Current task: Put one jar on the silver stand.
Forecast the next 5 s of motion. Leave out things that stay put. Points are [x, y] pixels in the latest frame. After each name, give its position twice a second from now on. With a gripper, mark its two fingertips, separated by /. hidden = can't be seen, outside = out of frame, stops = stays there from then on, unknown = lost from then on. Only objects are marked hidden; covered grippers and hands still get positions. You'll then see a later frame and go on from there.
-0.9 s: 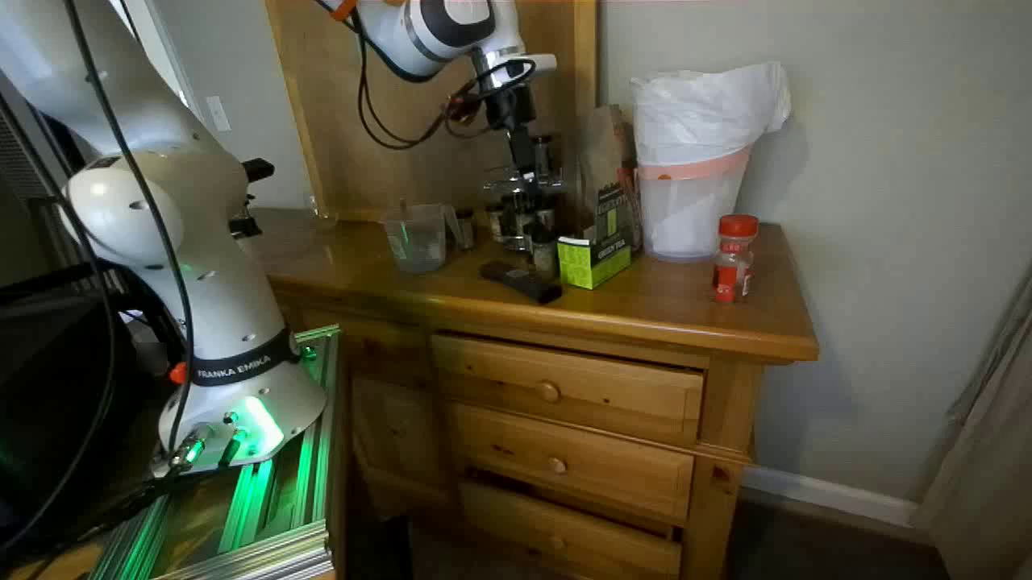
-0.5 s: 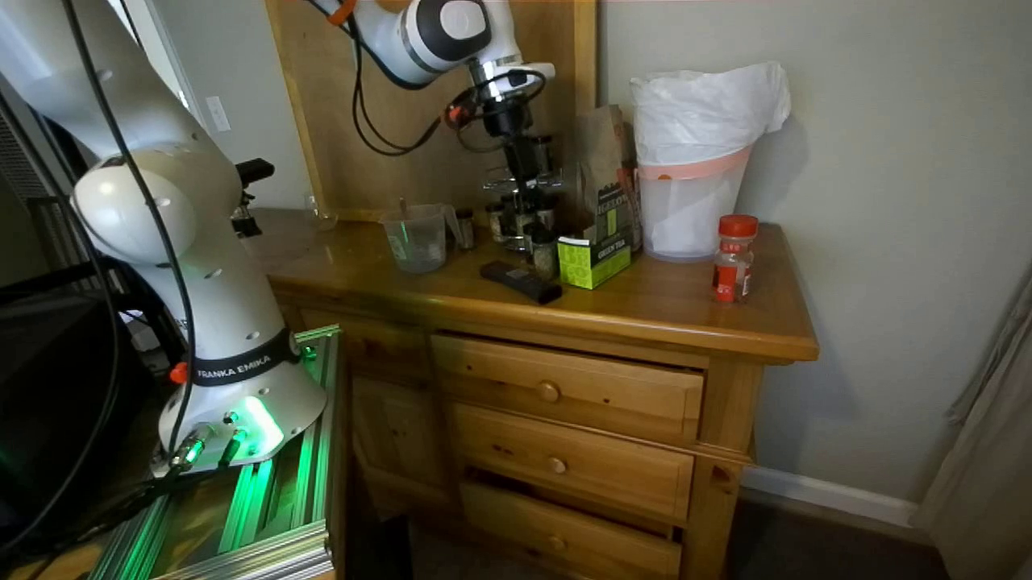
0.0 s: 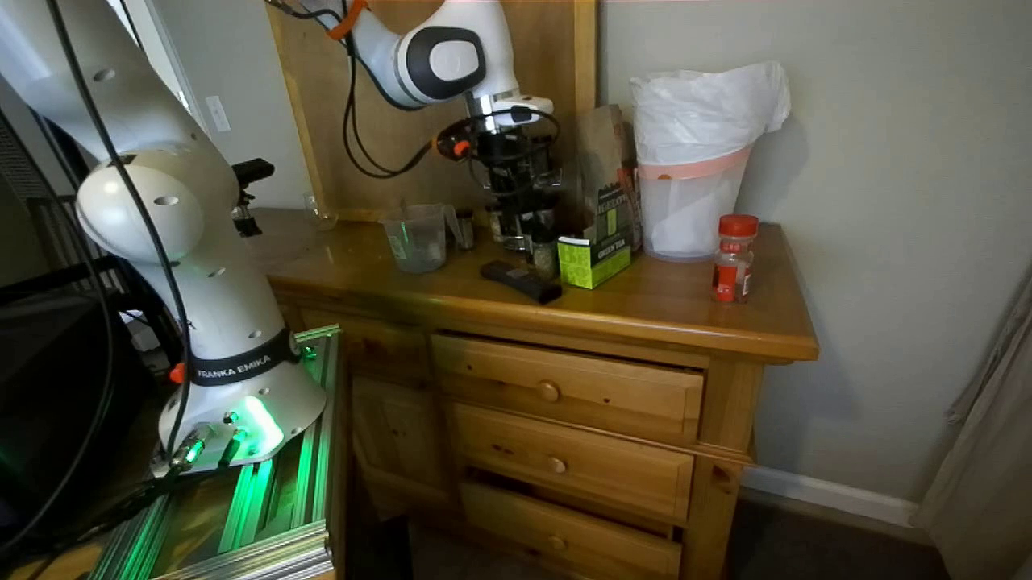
small glass spice jar: [545, 259] [545, 259] [545, 259] [545, 259] [545, 259] [545, 259] [545, 259] [532, 238] [507, 183] [494, 144] [505, 154]
gripper: [528, 232]/[511, 221] [529, 236]/[512, 224] [529, 237]/[512, 225] [526, 248]/[507, 235] [541, 255]/[521, 241] [550, 253]/[531, 242] [548, 253]/[536, 246] [539, 237]/[526, 232] [513, 176]/[498, 176] [500, 128]/[482, 132] [512, 141]/[494, 144]

